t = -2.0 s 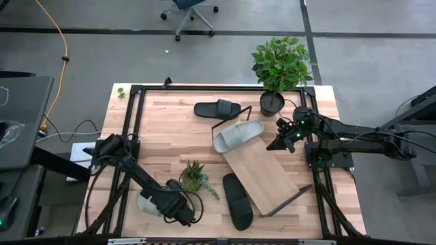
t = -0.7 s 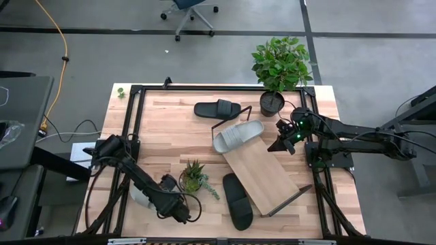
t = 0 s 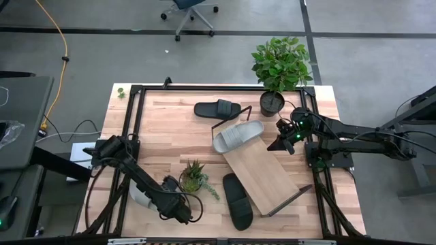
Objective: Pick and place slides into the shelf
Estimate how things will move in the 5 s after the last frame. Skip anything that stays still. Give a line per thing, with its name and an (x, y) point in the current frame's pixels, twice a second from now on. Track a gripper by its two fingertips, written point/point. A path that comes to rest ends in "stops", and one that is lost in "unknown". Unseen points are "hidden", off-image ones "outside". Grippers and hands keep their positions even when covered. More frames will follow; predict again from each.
light grey slide sandal: (152, 199) (152, 199) (151, 197) (151, 197) (152, 199) (161, 210) hidden (181, 231) (198, 215) (216, 173) (220, 150)
robot's left gripper: (152, 193)/(155, 196) (147, 192)/(150, 195) (145, 189)/(149, 192) (147, 189)/(148, 190) (149, 191)/(149, 192) (156, 199)/(156, 199) (163, 215)/(163, 215) (186, 215)/(186, 215) (202, 194)/(202, 194) (217, 156)/(217, 156) (224, 137)/(224, 137)
robot's right gripper: (267, 150)/(267, 150) (268, 150)/(268, 150) (268, 151)/(268, 151) (268, 150)/(268, 150) (268, 150)/(268, 150) (268, 150)/(268, 150) (268, 150)/(268, 149) (268, 150)/(268, 150) (268, 150)/(268, 150) (266, 142)/(266, 142) (275, 138)/(270, 138)

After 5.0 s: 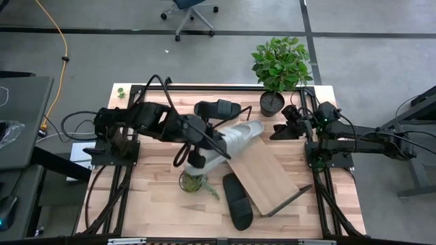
light grey slide sandal: (220, 150) (225, 129) (234, 120) (238, 118) (242, 119) (246, 117) (247, 115) (247, 115) (244, 135) (250, 141) (250, 140)
robot's left gripper: (224, 137)/(224, 137) (226, 114)/(226, 114) (234, 111)/(234, 111) (237, 107)/(237, 107) (241, 112)/(241, 112) (245, 112)/(245, 112) (245, 111)/(245, 112) (246, 108)/(246, 118) (226, 102)/(227, 115) (223, 111)/(224, 120) (225, 114)/(225, 126)
robot's right gripper: (275, 138)/(270, 138) (266, 122)/(262, 121) (256, 127)/(255, 126) (249, 128)/(248, 126) (248, 128)/(247, 127) (247, 127)/(248, 126) (248, 125)/(248, 125) (249, 122)/(249, 122) (250, 141)/(250, 140) (260, 147)/(260, 145) (262, 143)/(261, 141)

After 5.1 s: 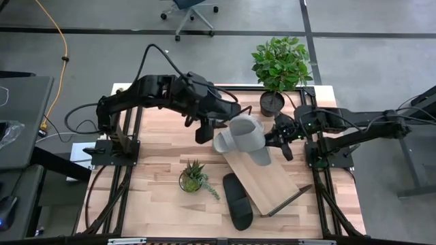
light grey slide sandal: (250, 140) (247, 147) (244, 148) (243, 147) (243, 147) (245, 145) (250, 140) (256, 129) (259, 122) (260, 114) (263, 112)
robot's left gripper: (227, 115)/(227, 127) (233, 118)/(233, 133) (235, 127)/(234, 141) (232, 129)/(231, 141) (232, 132)/(232, 134) (232, 130)/(232, 131) (234, 125)/(234, 126) (244, 113)/(244, 114) (244, 107)/(244, 108) (244, 102)/(244, 103) (246, 100)/(246, 101)
robot's right gripper: (260, 143)/(260, 142) (256, 150)/(256, 149) (254, 150)/(253, 147) (253, 149)/(252, 147) (253, 149)/(252, 147) (255, 148)/(255, 141) (278, 125)/(280, 119) (292, 119)/(292, 113) (287, 121)/(285, 116) (286, 128)/(285, 124) (291, 127)/(290, 123)

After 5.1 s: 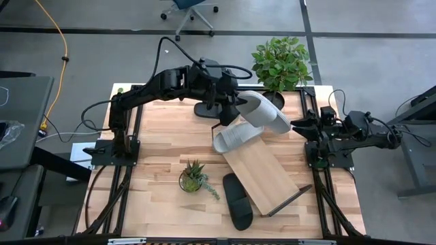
light grey slide sandal: (263, 112) (262, 110) (267, 108) (269, 107) (269, 108) (274, 108) (283, 109) (282, 130) (279, 141) (275, 161) (264, 165)
robot's left gripper: (246, 100)/(247, 102) (245, 100)/(246, 101) (248, 97)/(248, 98) (248, 98)/(249, 99) (249, 97)/(249, 98) (246, 94)/(248, 101) (239, 87)/(244, 101) (241, 91)/(242, 102) (242, 107)/(242, 112) (239, 121)/(239, 121) (239, 120)/(239, 121)
robot's right gripper: (291, 128)/(290, 123) (290, 127)/(290, 119) (290, 124)/(290, 115) (288, 123)/(288, 114) (285, 122)/(285, 120) (286, 121)/(286, 120) (301, 120)/(301, 118) (302, 136)/(302, 135) (301, 146)/(301, 145) (298, 159)/(298, 158) (287, 163)/(287, 162)

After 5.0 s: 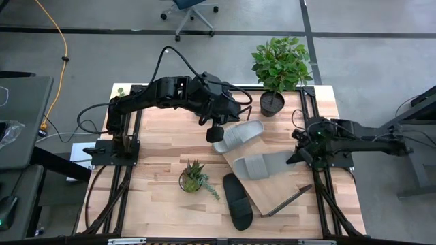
light grey slide sandal: (264, 165) (260, 157) (256, 154) (253, 154) (253, 154) (252, 154) (251, 153) stops
robot's right gripper: (287, 163)/(287, 162) (281, 156)/(281, 156) (277, 152)/(277, 152) (274, 151)/(274, 151) (273, 152)/(273, 152) (272, 150)/(272, 149) (270, 149)/(271, 148) (270, 145)/(272, 143) (266, 132)/(269, 129) (277, 147)/(278, 144) (272, 152)/(273, 150)

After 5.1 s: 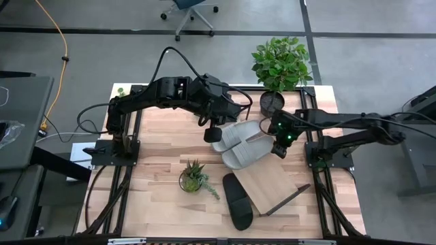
robot's left gripper: (236, 121)/(236, 121) (236, 121)/(236, 121) (235, 121)/(235, 122) (235, 121)/(235, 122) (232, 122)/(232, 123) (224, 124)/(224, 125) (209, 95)/(209, 95) (212, 94)/(212, 94) (214, 98)/(214, 98) (213, 99)/(213, 99) (211, 101)/(215, 103)
robot's right gripper: (272, 153)/(272, 152) (271, 156)/(271, 156) (270, 152)/(270, 152) (266, 151)/(266, 151) (264, 147)/(264, 147) (272, 152)/(272, 152) stops

